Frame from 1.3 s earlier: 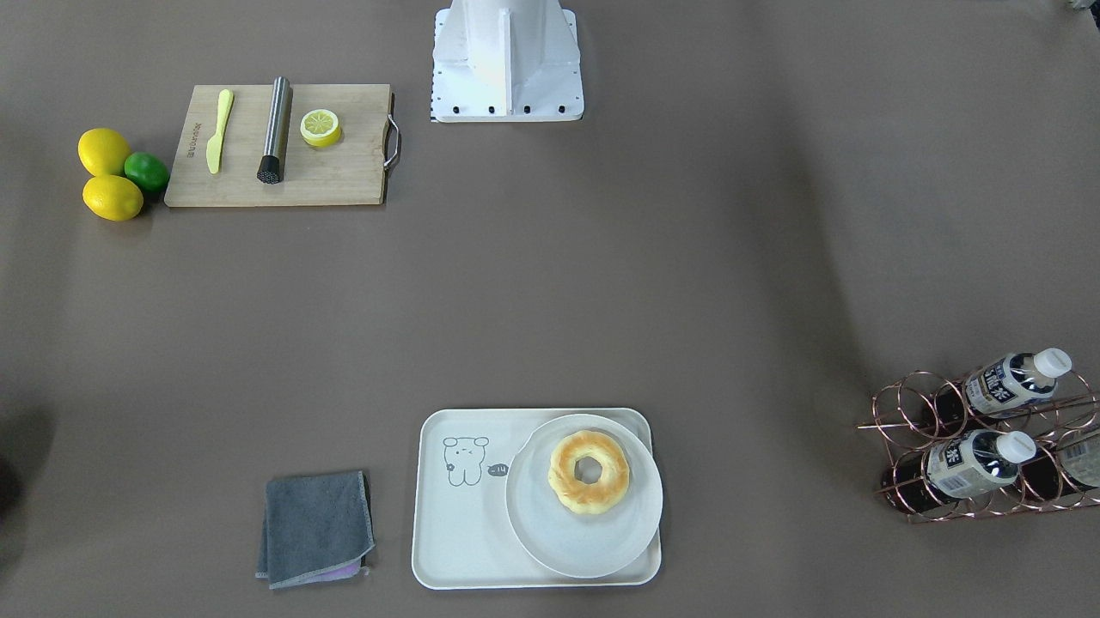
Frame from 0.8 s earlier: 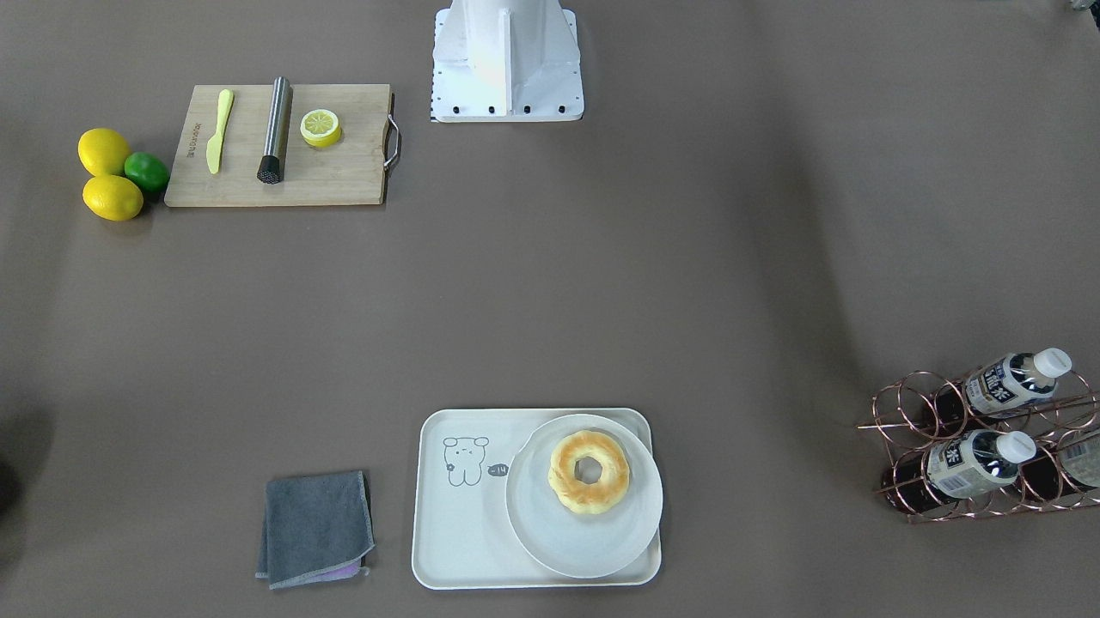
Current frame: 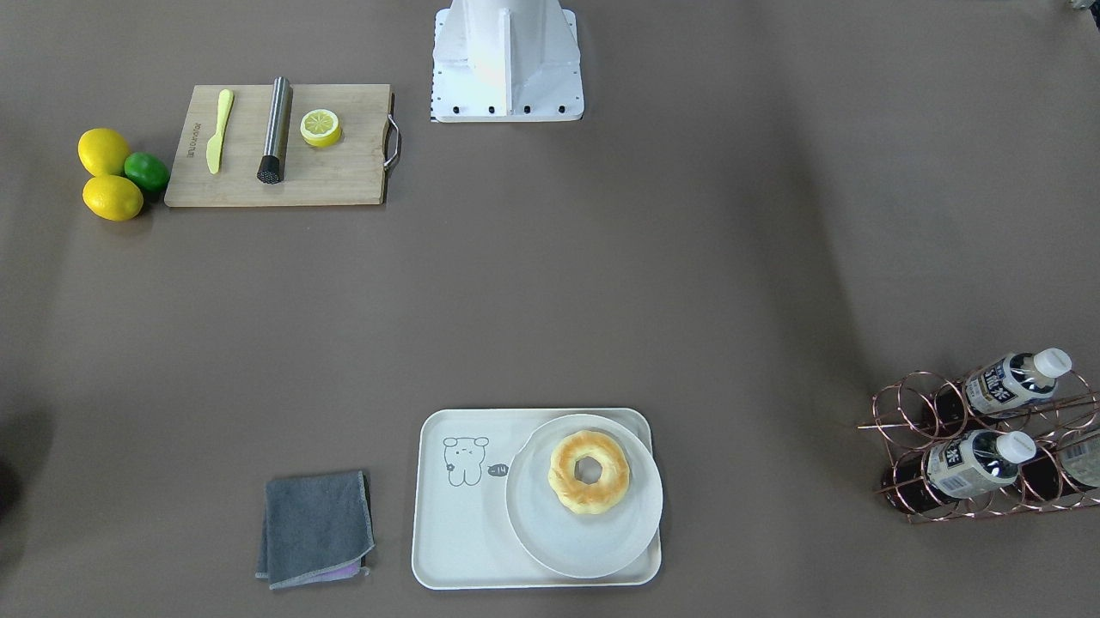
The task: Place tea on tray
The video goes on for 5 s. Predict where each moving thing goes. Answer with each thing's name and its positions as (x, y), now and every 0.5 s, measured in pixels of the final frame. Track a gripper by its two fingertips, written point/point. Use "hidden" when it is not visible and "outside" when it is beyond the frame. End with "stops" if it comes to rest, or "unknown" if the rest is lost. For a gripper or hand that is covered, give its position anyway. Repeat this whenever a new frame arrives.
robot's left gripper: outside outside outside outside/(1079, 202) outside/(1033, 249) (1075, 312)/(1002, 305) (1070, 344)/(996, 331) (1077, 357)/(1002, 343) (1080, 360)/(1010, 347) (1090, 368)/(1019, 355) (1090, 364)/(1019, 352)

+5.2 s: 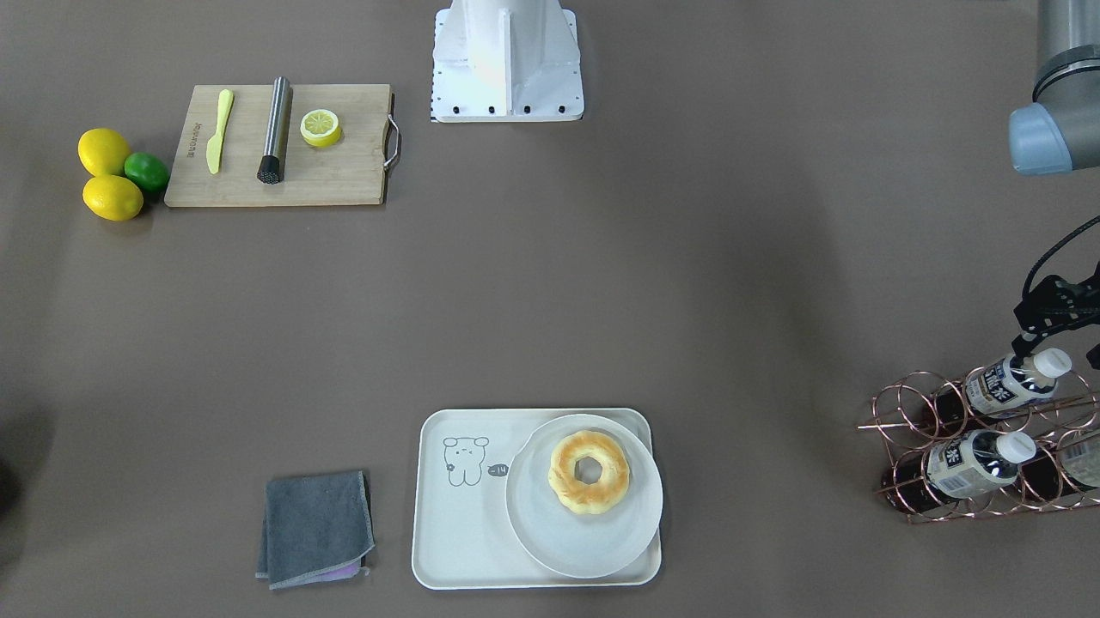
tea bottle with white cap: (988, 390) (1004, 386) (1019, 383) (1031, 376) (1007, 334) (983, 292) (795, 247) (654, 231) (566, 231) (524, 239) (513, 235)
tea bottle with white cap: (1074, 463) (1073, 459) (1072, 454) (1070, 449) (1067, 443) stops
robot's left gripper: (1090, 363)/(1020, 352) (1078, 365)/(1024, 356) (1065, 369)/(1038, 364) outside outside (1082, 243)/(1049, 238) (855, 202)/(826, 199) (677, 168)/(650, 167) (588, 195)/(561, 196) (536, 192)/(510, 192) (522, 188)/(497, 188)

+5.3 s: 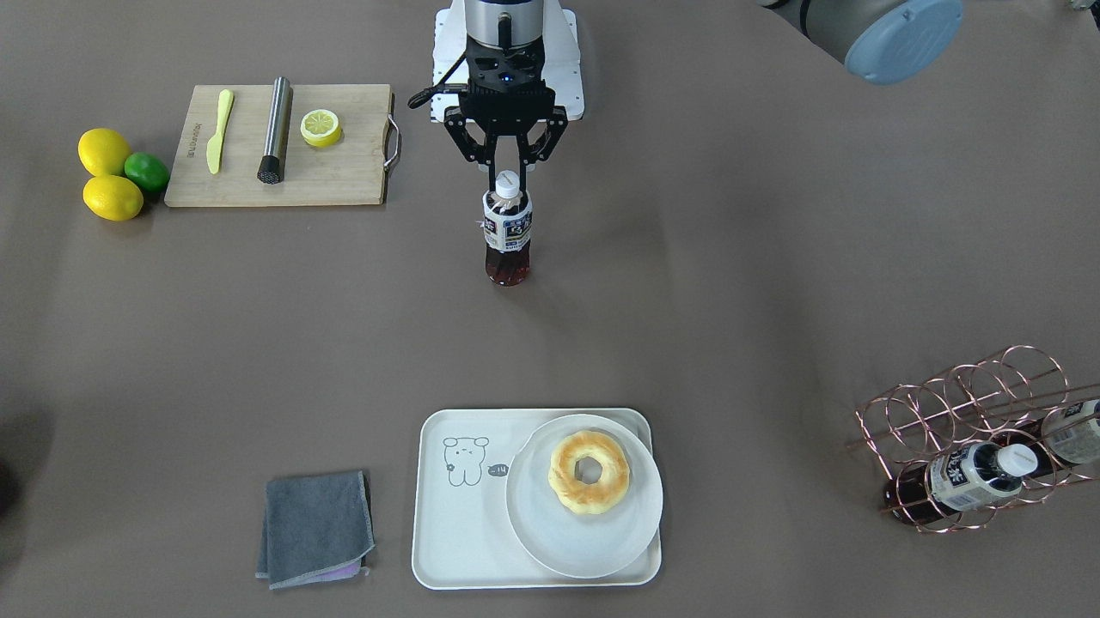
robot's left gripper: (520, 187)/(495, 187) (525, 189)/(499, 189) (541, 178)/(477, 177) (608, 184)/(531, 182) (819, 219)/(738, 215) (964, 218)/(881, 210) (1060, 216)/(983, 201) outside/(1056, 189) outside/(1094, 187) outside outside
robot's right gripper: outside outside outside outside outside outside (69, 219)/outside (208, 210)/(132, 216) (310, 191)/(237, 196) (424, 159)/(351, 160) (506, 165)/(433, 166)

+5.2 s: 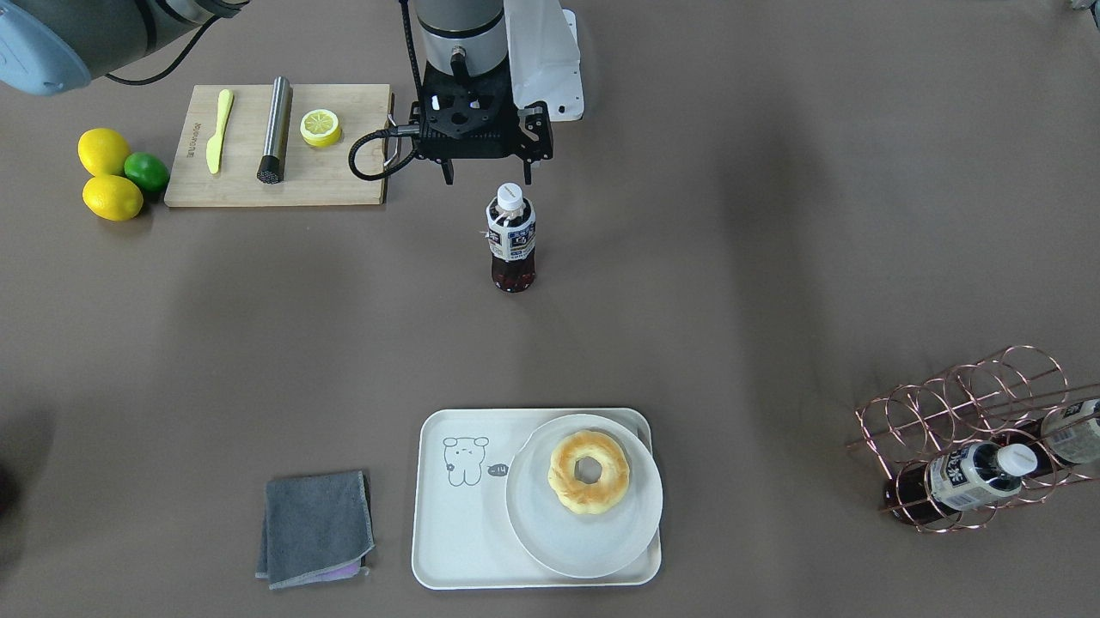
tea bottle with white cap: (511, 240) (511, 240) (511, 240) (511, 240) (511, 240) (491, 254) (464, 271) (437, 335) (439, 415) (440, 479) (442, 485)
robot's right gripper: (525, 169)/(452, 169) (535, 161)/(462, 163) (535, 165)/(461, 167) (535, 185)/(462, 185) (529, 191)/(476, 191) (516, 193)/(490, 194) (487, 203)/(459, 203) (442, 292)/(410, 289) (416, 429)/(382, 424) (455, 450)/(422, 446) (475, 450)/(444, 446)

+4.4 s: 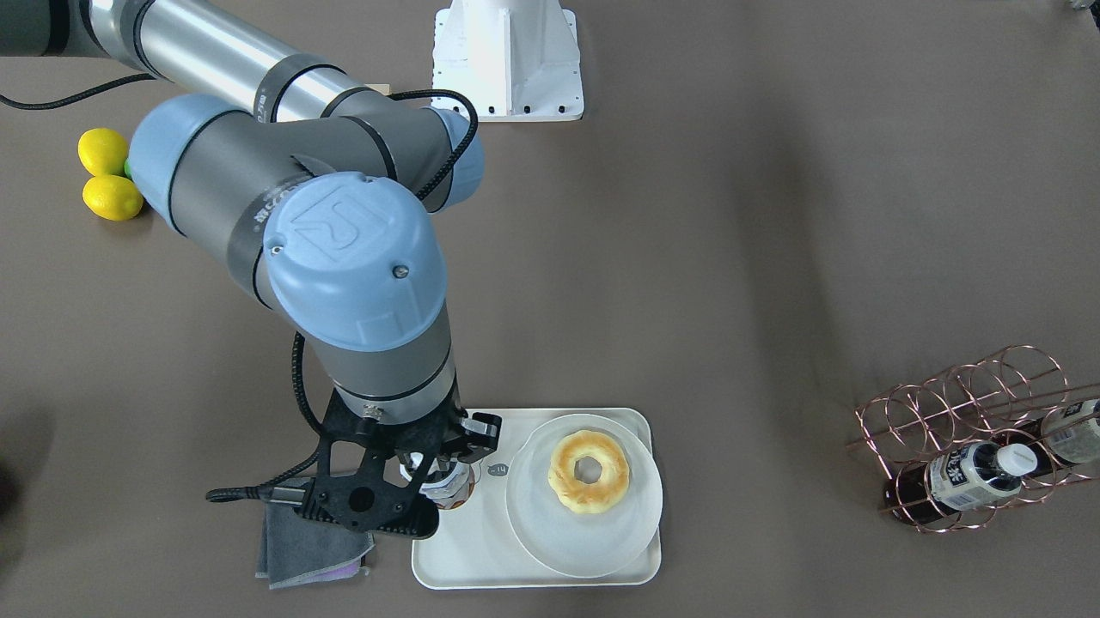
robot's right gripper: (442, 453)/(408, 448) (476, 448)/(444, 444) (463, 459)/(431, 455) (458, 470)/(426, 467) (472, 475)/(403, 470) (439, 433)/(345, 428) (338, 291)/(235, 288) (75, 284)/outside outside outside outside

